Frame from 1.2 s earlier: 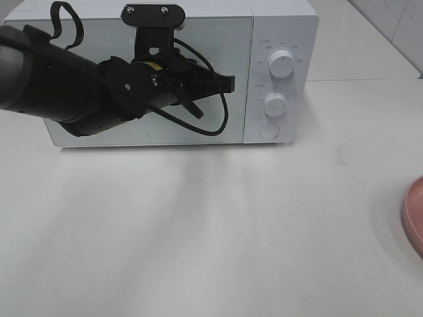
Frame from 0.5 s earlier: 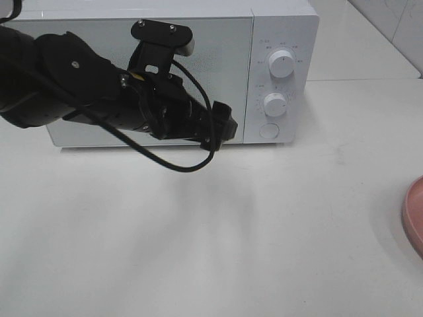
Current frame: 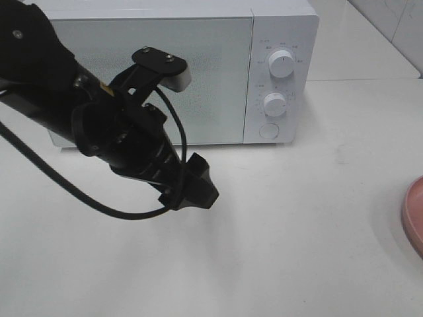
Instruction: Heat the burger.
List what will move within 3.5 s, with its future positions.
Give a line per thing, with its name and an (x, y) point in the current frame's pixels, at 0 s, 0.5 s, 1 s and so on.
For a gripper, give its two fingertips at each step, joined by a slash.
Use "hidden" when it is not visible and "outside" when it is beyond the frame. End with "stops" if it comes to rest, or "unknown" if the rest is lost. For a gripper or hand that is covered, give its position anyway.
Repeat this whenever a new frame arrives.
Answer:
black robot gripper: (214, 202)/(206, 168) (139, 201)/(129, 177) outside outside outside outside outside outside

